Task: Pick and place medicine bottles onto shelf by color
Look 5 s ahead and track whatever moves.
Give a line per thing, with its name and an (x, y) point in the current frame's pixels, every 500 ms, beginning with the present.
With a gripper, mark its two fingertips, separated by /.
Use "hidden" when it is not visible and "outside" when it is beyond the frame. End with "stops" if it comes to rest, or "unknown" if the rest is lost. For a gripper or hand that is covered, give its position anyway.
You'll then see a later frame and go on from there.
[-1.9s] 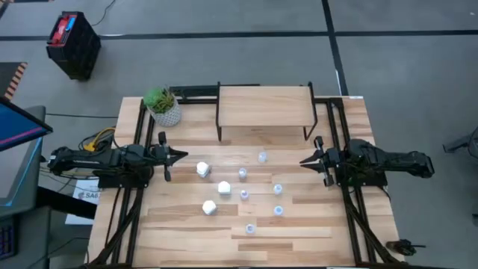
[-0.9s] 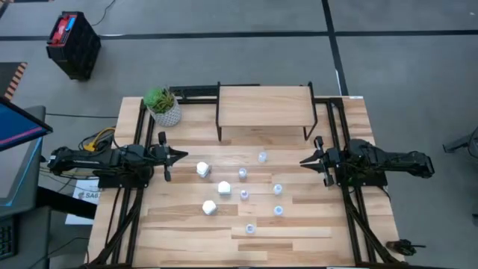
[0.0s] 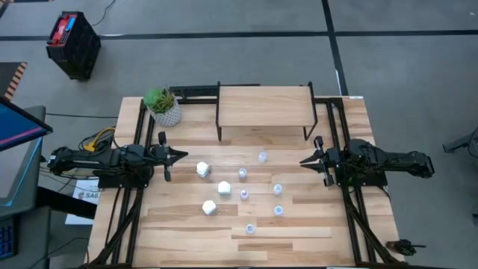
robot's right gripper: (300, 166)/(299, 163) (300, 166)/(299, 163) (300, 165)/(299, 162) (308, 155)/(308, 151) (308, 153)/(307, 144) (281, 161)/(280, 150) (264, 161)/(264, 151) stops

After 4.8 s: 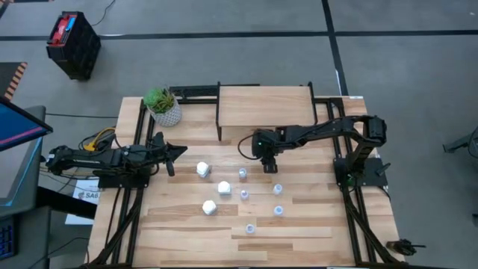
small white medicine bottle: hidden hidden hidden (280, 128) (292, 98) hidden hidden hidden (294, 93) hidden hidden
robot's right gripper: (260, 161)/(259, 152) (261, 161)/(261, 153) (264, 159)/(265, 152) (280, 127)/(283, 120) (291, 100)/(296, 94) (291, 96)/(295, 91) (291, 95)/(297, 90) (291, 94)/(298, 87) (289, 94)/(296, 86) (291, 132)/(292, 123) (283, 149)/(284, 139)

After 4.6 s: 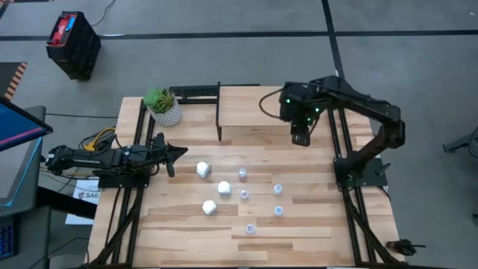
robot's left gripper: (188, 149)/(188, 149) (187, 147)/(187, 147) (189, 152)/(190, 157) (189, 144)/(193, 151) (196, 145)/(200, 152) stops
robot's right gripper: (291, 136)/(292, 126) (284, 156)/(285, 146) (295, 176)/(296, 166) (288, 165)/(289, 156) (283, 172)/(285, 159) (290, 175)/(293, 160) (280, 187)/(282, 173) (277, 192)/(279, 179) stops

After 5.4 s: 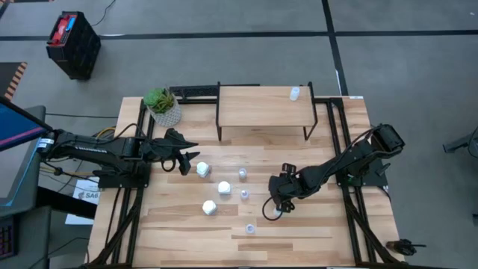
robot's left gripper: (196, 145)/(200, 152) (196, 145)/(200, 152) (196, 145)/(200, 152) (196, 144)/(200, 151) (196, 144)/(199, 151) (196, 144)/(199, 151) (196, 144)/(199, 151) (196, 144)/(199, 151) (196, 151)/(200, 158) (198, 152)/(203, 161) (198, 160)/(202, 167)
robot's right gripper: (276, 194)/(277, 184) (276, 177)/(277, 170) (285, 124)/(290, 120) (289, 110)/(295, 106) (291, 111)/(297, 107) (289, 109)/(299, 104) (290, 102)/(300, 97) (292, 152)/(298, 143) (298, 179)/(302, 167) stops

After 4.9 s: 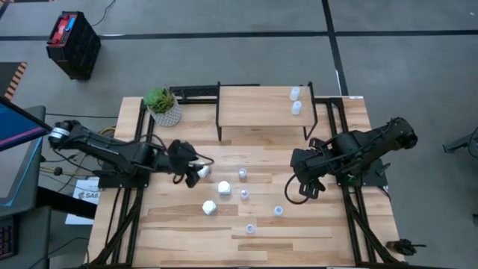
large white bottle with blue label: (203, 170) (203, 170) (203, 170) (203, 170) hidden hidden hidden hidden (230, 88) (229, 93) (229, 93)
robot's left gripper: (199, 159)/(204, 166) (194, 163)/(200, 173) (196, 162)/(205, 174) (198, 162)/(206, 173) (202, 164)/(210, 175) (204, 165)/(208, 172) (215, 160)/(216, 167) (225, 93)/(226, 101) (230, 84)/(231, 90) (230, 91)/(230, 97) (231, 89)/(231, 98)

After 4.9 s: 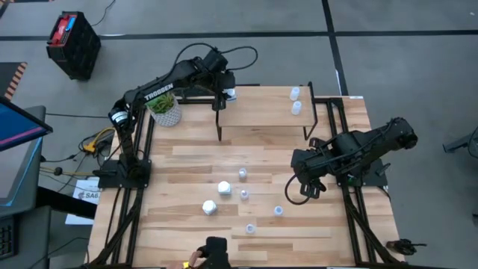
robot's left gripper: (230, 89)/(230, 97) (229, 87)/(230, 97) (232, 86)/(232, 97) (235, 93)/(235, 104) (218, 129)/(217, 140) (200, 152)/(200, 163) (204, 181)/(204, 193) (210, 188)/(212, 201) (210, 197)/(212, 212) stops

